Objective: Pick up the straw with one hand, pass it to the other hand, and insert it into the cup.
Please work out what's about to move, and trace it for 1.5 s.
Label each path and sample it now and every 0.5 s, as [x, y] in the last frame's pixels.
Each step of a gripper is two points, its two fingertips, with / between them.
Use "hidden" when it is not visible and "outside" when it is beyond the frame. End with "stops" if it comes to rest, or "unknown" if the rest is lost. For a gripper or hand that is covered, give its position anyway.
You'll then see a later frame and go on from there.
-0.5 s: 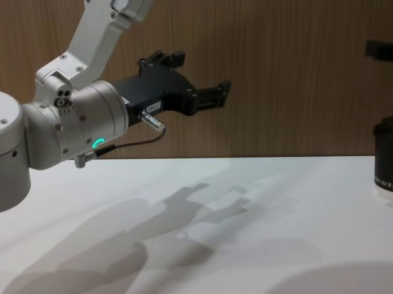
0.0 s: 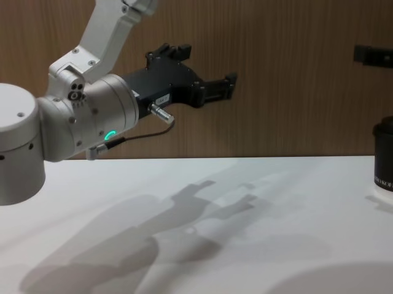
left gripper: [187, 51]/[232, 78] [195, 44]/[241, 72] [201, 40]/[247, 67] [203, 39]/[248, 66]
right gripper: [357, 53]/[392, 26] [353, 55]/[392, 28] [350, 56]/[392, 29] [350, 56]/[392, 29]

